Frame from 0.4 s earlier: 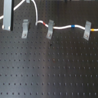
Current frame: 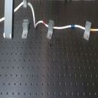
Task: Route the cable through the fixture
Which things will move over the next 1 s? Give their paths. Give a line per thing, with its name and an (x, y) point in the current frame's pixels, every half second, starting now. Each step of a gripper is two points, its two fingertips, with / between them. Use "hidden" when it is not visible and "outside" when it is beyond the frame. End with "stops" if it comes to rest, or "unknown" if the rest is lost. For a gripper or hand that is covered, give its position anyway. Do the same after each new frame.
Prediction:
white cable with colored bands: (43, 23) (44, 22) (46, 25)
robot gripper: (25, 7)/(25, 4) (21, 17)/(21, 13) (19, 22)/(19, 18)

